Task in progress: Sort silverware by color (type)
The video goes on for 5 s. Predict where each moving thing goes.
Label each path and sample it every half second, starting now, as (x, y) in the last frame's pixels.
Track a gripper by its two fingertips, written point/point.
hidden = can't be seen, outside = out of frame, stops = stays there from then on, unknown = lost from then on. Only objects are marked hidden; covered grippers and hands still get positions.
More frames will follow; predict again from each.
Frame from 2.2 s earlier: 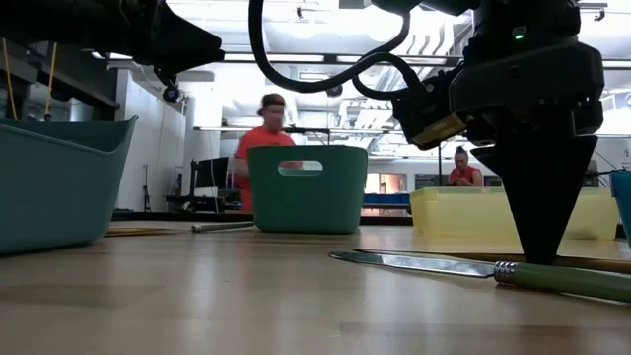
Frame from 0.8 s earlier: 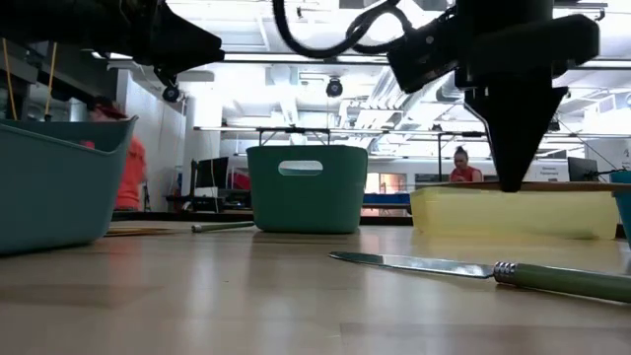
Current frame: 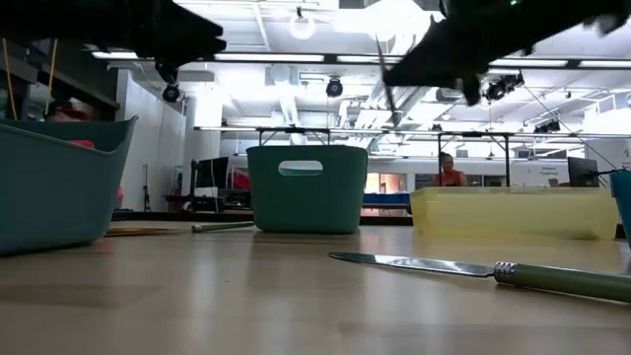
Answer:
brown wooden knife: (387, 84) (355, 78) (345, 140) (335, 202) (329, 239) stops
robot's right gripper: (387, 82)/(387, 83) (354, 58)/(355, 59) (355, 58)/(355, 59) (355, 62)/(355, 62) (355, 62)/(355, 62) (297, 86)/(298, 97) (298, 199)/(306, 196) (284, 239)/(295, 234) (287, 249)/(293, 246) (291, 250)/(293, 248) (292, 250)/(293, 249)

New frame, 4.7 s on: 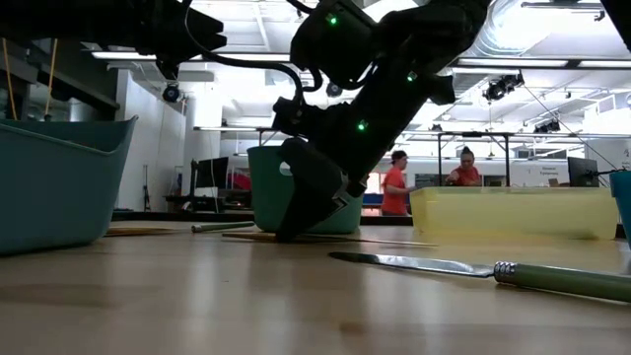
brown wooden knife: (324, 239) (324, 239) (324, 235) (331, 205) (355, 181) (387, 179) (359, 101) (349, 67) hidden hidden hidden
robot's right gripper: (292, 250)/(293, 249) (291, 249)/(292, 249) (286, 243)/(288, 242) (284, 202)/(285, 202) (337, 177)/(337, 177) (387, 203)/(388, 203) (331, 74)/(332, 75) (318, 40)/(319, 42) (372, 45)/(372, 48) outside outside

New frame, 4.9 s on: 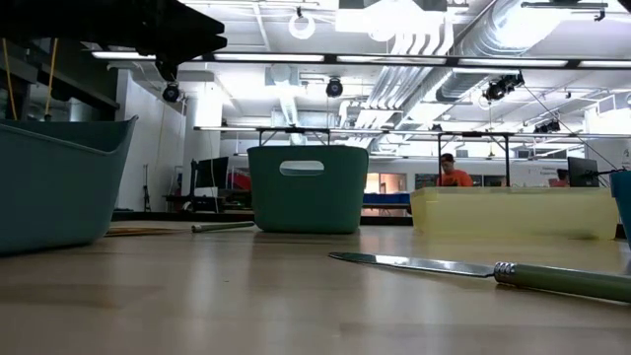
robot's left gripper: (226, 41)/(224, 30) (226, 41)/(224, 30) (226, 41)/(224, 30) (226, 41)/(224, 30) (226, 41)/(224, 30) (226, 41)/(224, 30) (226, 44)/(224, 33) (225, 45)/(223, 36) (226, 40)/(224, 31) (226, 52)/(226, 44) (197, 174)/(203, 171)
robot's right gripper: outside outside outside outside outside (449, 109)/(454, 111) (349, 49)/(352, 68) (342, 27)/(349, 36) (342, 37)/(347, 48) (342, 44)/(347, 56) (342, 43)/(347, 56)

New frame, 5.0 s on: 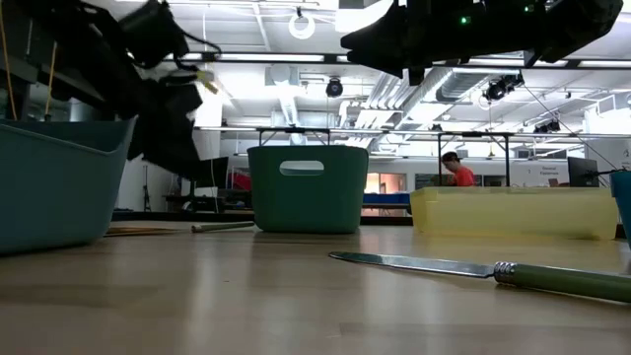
brown wooden utensil: (136, 231) (136, 231) (134, 231) (127, 230) stops
robot's left gripper: (197, 174)/(203, 171) (177, 222)/(184, 220) (171, 230)/(175, 231) (169, 227)/(172, 230) (165, 229)/(165, 229) (179, 218)/(179, 218) (176, 203)/(176, 203) (138, 198)/(142, 198) (137, 219)/(141, 222) (128, 227)/(132, 231) (128, 228)/(129, 229)
robot's right gripper: (342, 43)/(347, 56) (342, 44)/(347, 57) (342, 44)/(347, 57) (342, 44)/(347, 56) (342, 44)/(347, 57) (342, 48)/(347, 60) (342, 54)/(347, 65) stops

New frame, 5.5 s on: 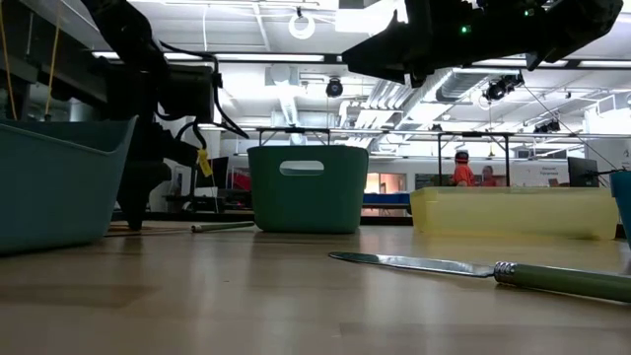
brown wooden utensil: (123, 229) (124, 215) (122, 230) (120, 230) (124, 230) (124, 230) (124, 230) (138, 229) (165, 229) (177, 230) (181, 230)
green-handled metal knife: (189, 230) (189, 230) (189, 230) (189, 230) (189, 230) (189, 230) (189, 230) (196, 230) (210, 230) (221, 229) (226, 229)
robot's left gripper: (130, 228)/(130, 228) (141, 211)/(141, 211) (153, 184)/(153, 184) (145, 206)/(148, 208) (161, 197)/(156, 201) (148, 201)/(132, 204) (138, 225)/(119, 227) (149, 226)/(135, 228) (164, 226)/(162, 226) (156, 221)/(156, 221) (181, 203)/(180, 203)
robot's right gripper: (343, 59)/(348, 67) (343, 59)/(348, 67) (343, 60)/(348, 69) (343, 61)/(348, 70) (343, 62)/(348, 70) (344, 69)/(349, 77) (344, 72)/(350, 79) stops

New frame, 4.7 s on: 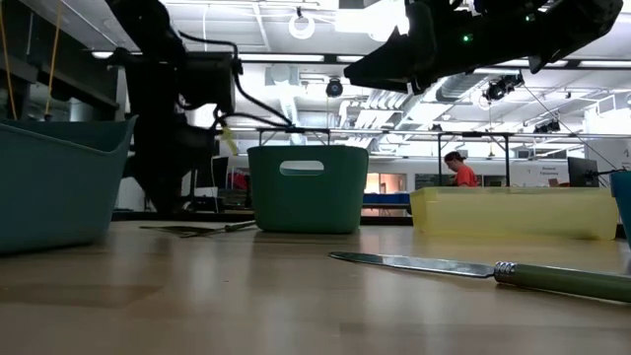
brown wooden utensil: (181, 230) (181, 230) (181, 230) (181, 230) (176, 230) (179, 228) (176, 186) (205, 113) (226, 90) (244, 68) (250, 54)
robot's left gripper: (167, 212)/(167, 212) (186, 200)/(182, 201) (199, 202)/(179, 208) (197, 224)/(177, 230) (185, 232)/(183, 232) (186, 226)/(185, 226) (196, 184)/(195, 184) (232, 97)/(231, 97) outside (244, 17)/(244, 16) (253, 4)/(253, 3)
robot's right gripper: (345, 75)/(350, 81) (345, 75)/(350, 82) (345, 74)/(350, 82) (345, 74)/(350, 82) (345, 74)/(350, 82) (345, 74)/(350, 82) (345, 75)/(350, 82) (345, 75)/(350, 83) (344, 71)/(349, 80) (341, 46)/(346, 58) (327, 31)/(329, 47)

